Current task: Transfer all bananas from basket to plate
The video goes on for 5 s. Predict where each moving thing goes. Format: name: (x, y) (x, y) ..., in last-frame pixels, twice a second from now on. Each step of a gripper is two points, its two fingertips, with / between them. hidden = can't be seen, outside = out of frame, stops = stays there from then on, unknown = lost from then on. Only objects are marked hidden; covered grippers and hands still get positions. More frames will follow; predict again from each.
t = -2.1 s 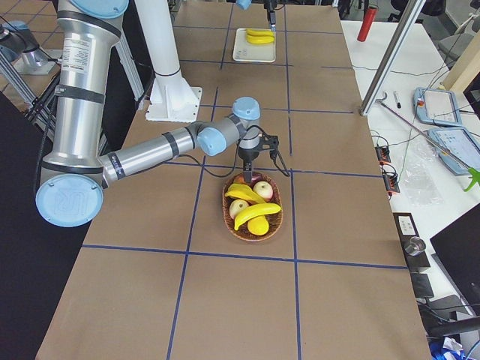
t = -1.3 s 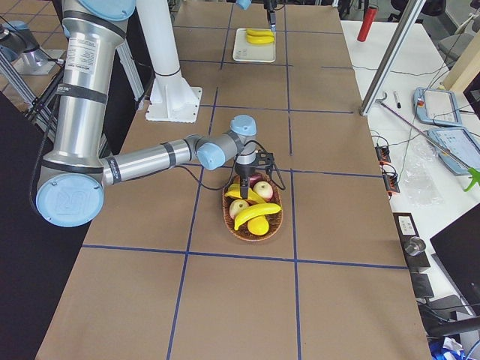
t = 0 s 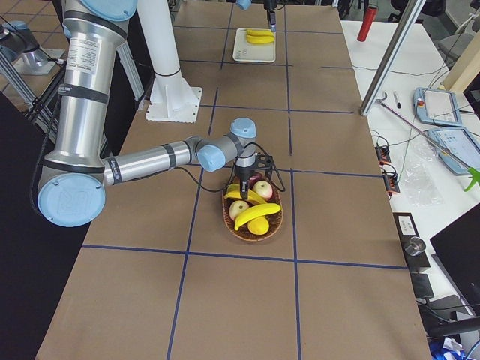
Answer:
yellow banana: (247, 193) (250, 185) (253, 178) (262, 160) (271, 139) (274, 118) (277, 97) (274, 84) (270, 75) (269, 73) (269, 71)
robot's left gripper: (270, 29)/(272, 32) (270, 29)/(272, 32) (270, 29)/(272, 32) (271, 29)/(273, 32) (274, 31)/(277, 33) (277, 34)/(282, 34) (276, 40)/(283, 40) (276, 45)/(286, 44) (278, 54)/(289, 51) (273, 65)/(284, 64) (267, 71)/(277, 71)
robot's right gripper: (245, 190)/(245, 198) (245, 185)/(245, 192) (249, 172)/(249, 180) (256, 159)/(256, 167) (266, 133)/(267, 141) (269, 102)/(268, 109) (268, 89)/(267, 97) (263, 75)/(262, 83) (260, 68)/(259, 76) (259, 65)/(258, 73) (258, 64)/(258, 72)

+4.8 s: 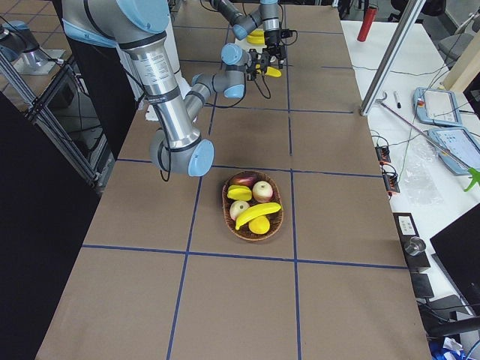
yellow banana: (269, 71) (269, 71) (269, 71) (268, 71) (268, 71) (268, 71) (271, 66) (274, 60) (273, 49) (268, 43) (264, 41)
robot's left gripper: (268, 70)/(279, 69) (266, 72)/(276, 72) (268, 74)/(274, 73) (268, 74)/(275, 73) (268, 74)/(274, 74) (269, 75)/(273, 75) (270, 73)/(274, 73) (278, 63)/(282, 63) (277, 51)/(280, 52) (271, 42)/(273, 44) (269, 40)/(272, 42)
robot's right gripper: (258, 64)/(258, 72) (258, 64)/(257, 72) (258, 64)/(257, 72) (257, 64)/(256, 72) (257, 64)/(256, 72) (257, 63)/(256, 72) (259, 59)/(257, 77) (268, 74)/(265, 91) (271, 91)/(270, 106) (270, 99)/(271, 113) (269, 100)/(271, 114)

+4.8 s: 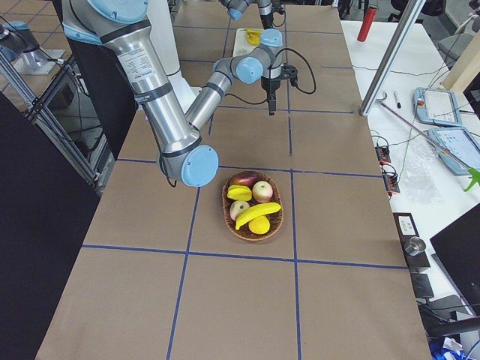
robot's left gripper: (269, 40)/(272, 42) (269, 41)/(271, 43) (268, 44)/(270, 46) (266, 45)/(268, 48) (264, 39)/(267, 44) (266, 29)/(269, 35) stops
robot's right gripper: (269, 100)/(271, 114) (269, 100)/(271, 114) (269, 101)/(271, 115) (269, 101)/(271, 115) (273, 102)/(275, 117) (274, 128)/(280, 144) (257, 163)/(267, 180) (255, 181)/(266, 198) (254, 186)/(265, 202) (252, 192)/(263, 209) (251, 197)/(262, 214)

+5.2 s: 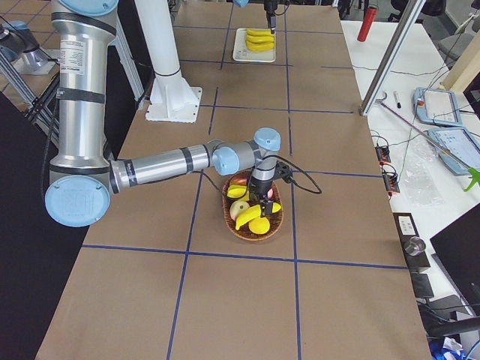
long yellow banana: (256, 213) (256, 213) (256, 213) (256, 213) (256, 213) (258, 209) (259, 205) (261, 200) (263, 171) (265, 141) (268, 115)
robot's right gripper: (251, 199)/(262, 216) (250, 201)/(261, 217) (254, 202)/(264, 217) (258, 203)/(268, 217) (263, 203)/(273, 216) (266, 205)/(274, 215) (270, 204)/(275, 210) (275, 195)/(280, 201) (275, 164)/(278, 171) (276, 136)/(276, 143) (282, 110)/(282, 117)

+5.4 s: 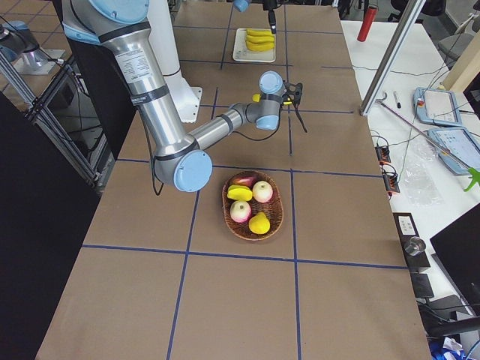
long yellow banana: (271, 99) (269, 88) (266, 76) (264, 72) (263, 70) (263, 70) (262, 70) (262, 70) (263, 68) (265, 60) (267, 52)
robot's left gripper: (273, 33)/(274, 34) (266, 44)/(264, 43) (264, 53)/(258, 50) (265, 57)/(256, 55) (256, 67)/(246, 65) (253, 71)/(244, 70) (252, 73)/(246, 72) (251, 73)/(246, 72) (251, 72)/(247, 71) (261, 63)/(260, 63) (264, 51)/(264, 53)
robot's right gripper: (283, 97)/(282, 104) (278, 82)/(277, 89) (276, 74)/(275, 81) (275, 71)/(273, 78) (274, 69)/(273, 76) (274, 69)/(272, 76) (274, 69)/(272, 76) (274, 68)/(273, 76) (277, 62)/(273, 81) (283, 71)/(279, 89) (281, 83)/(278, 99)

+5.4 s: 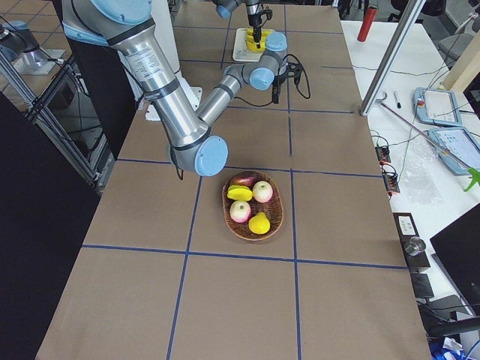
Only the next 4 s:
long yellow banana: (269, 47) (265, 49) (262, 51) stops
robot's left gripper: (259, 46)/(258, 48) (254, 44)/(252, 47) (250, 50)/(248, 52) (251, 51)/(247, 54) (250, 52)/(247, 54) (254, 45)/(247, 50) (260, 30)/(255, 36) (264, 12)/(259, 19) outside
robot's right gripper: (278, 87)/(276, 102) (278, 88)/(276, 104) (278, 89)/(276, 104) (278, 89)/(276, 104) (278, 89)/(276, 104) (278, 87)/(276, 103) (280, 88)/(278, 104) (277, 101)/(278, 117) (268, 142)/(276, 159)

